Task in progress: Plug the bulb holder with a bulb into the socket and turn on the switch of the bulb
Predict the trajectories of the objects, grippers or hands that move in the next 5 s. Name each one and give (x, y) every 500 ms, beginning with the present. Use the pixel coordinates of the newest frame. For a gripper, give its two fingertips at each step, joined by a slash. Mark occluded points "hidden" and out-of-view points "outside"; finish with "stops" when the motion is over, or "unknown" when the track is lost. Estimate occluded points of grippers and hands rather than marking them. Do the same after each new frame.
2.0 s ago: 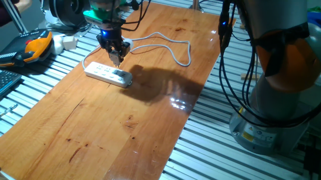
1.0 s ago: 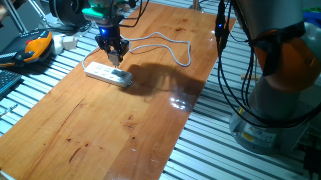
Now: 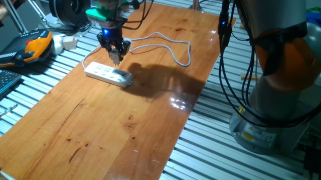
white bulb holder with bulb: (120, 51) (119, 53) (117, 53) (116, 53) (115, 53) (114, 53) (111, 53) stops
gripper: (112, 56)/(120, 59) (110, 60)/(118, 63) (107, 59)/(115, 63) (106, 59)/(114, 62) (106, 59)/(114, 62) (104, 59)/(112, 62) (101, 59)/(109, 62) stops

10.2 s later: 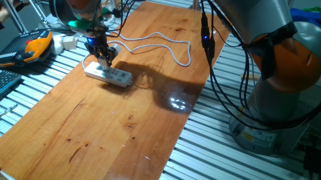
gripper: (101, 62)/(108, 65) (100, 62)/(108, 65) (100, 63)/(108, 66) (101, 64)/(108, 67) (101, 64)/(108, 67) (101, 65)/(109, 67) (101, 65)/(108, 68) (101, 65)/(109, 68) (98, 63)/(111, 68) (95, 59)/(112, 65) (91, 57)/(108, 63)

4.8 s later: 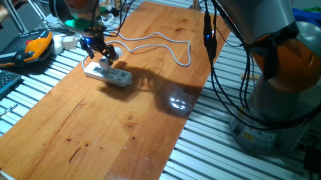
gripper: (92, 57)/(109, 63) (89, 58)/(106, 64) (93, 63)/(105, 66) (98, 66)/(102, 68) (100, 69)/(100, 69) (100, 71)/(100, 71) (100, 71)/(100, 71) (100, 72)/(100, 72) stops

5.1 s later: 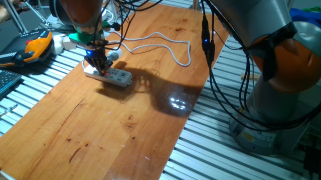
gripper: (101, 74)/(101, 74) (101, 74)/(101, 74) (101, 75)/(101, 75) (101, 75)/(101, 75) (102, 73)/(102, 73) (99, 68)/(99, 68) (97, 62)/(97, 62) (99, 58)/(99, 58) stops

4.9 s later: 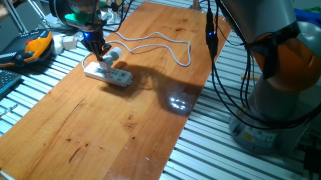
gripper: (99, 59)/(99, 59) (99, 60)/(99, 60) (100, 60)/(100, 60) (99, 60)/(99, 60) (98, 57)/(98, 57) (99, 54)/(99, 54) (100, 53)/(100, 53) stops

